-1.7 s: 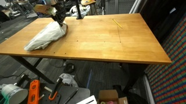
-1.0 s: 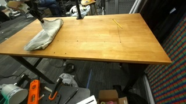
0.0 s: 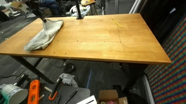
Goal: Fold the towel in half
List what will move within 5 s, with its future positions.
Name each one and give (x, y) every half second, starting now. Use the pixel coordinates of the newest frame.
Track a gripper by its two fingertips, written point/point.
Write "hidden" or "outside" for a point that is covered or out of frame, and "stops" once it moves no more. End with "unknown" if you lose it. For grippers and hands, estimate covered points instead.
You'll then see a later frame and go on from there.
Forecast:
white towel: (46, 34) (46, 34) (45, 34) (44, 34) (44, 34) (43, 35) (43, 35) (42, 35) (42, 34) stops
gripper: (45, 22)/(45, 22) (46, 21)/(46, 21) (46, 20)/(46, 20) (48, 20)/(48, 20) (46, 21)/(46, 21) (44, 22)/(43, 22) (40, 23)/(40, 23) (37, 22)/(37, 22) (42, 20)/(40, 19) (51, 16)/(46, 15) (52, 17)/(47, 15)

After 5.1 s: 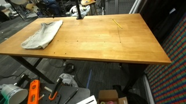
gripper: (54, 17)/(49, 16) (60, 18)/(55, 17) (63, 21)/(58, 20) (63, 22)/(61, 21) (65, 21)/(65, 21) (66, 20)/(66, 20) (67, 21)/(67, 21) (71, 19)/(70, 18) (67, 16)/(62, 13) (60, 20)/(54, 19) (59, 25)/(52, 24)

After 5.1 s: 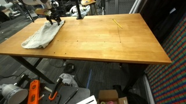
gripper: (59, 26)/(52, 24) (63, 25)/(57, 24) (66, 24)/(60, 23) (70, 22)/(64, 20) (71, 15)/(64, 14) (74, 12)/(66, 10) (69, 7)/(58, 7) (57, 4)/(46, 2) (45, 4)/(35, 2) (30, 13)/(20, 11) (31, 19)/(22, 15)

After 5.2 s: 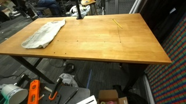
gripper: (34, 20)/(25, 17) (44, 21)/(36, 19) (48, 18)/(42, 17) (50, 20)/(45, 20) (53, 21)/(48, 19) (57, 22)/(53, 20) (61, 23)/(57, 21) (63, 25)/(58, 23) (65, 23)/(61, 21) (67, 22)/(63, 20) (64, 19)/(59, 17)

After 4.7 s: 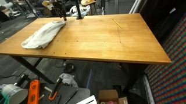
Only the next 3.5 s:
gripper: (66, 20)/(61, 18) (61, 19)/(55, 18) (56, 22)/(49, 21) (50, 24)/(42, 24) (41, 23)/(33, 22) (41, 24)/(34, 23) stops

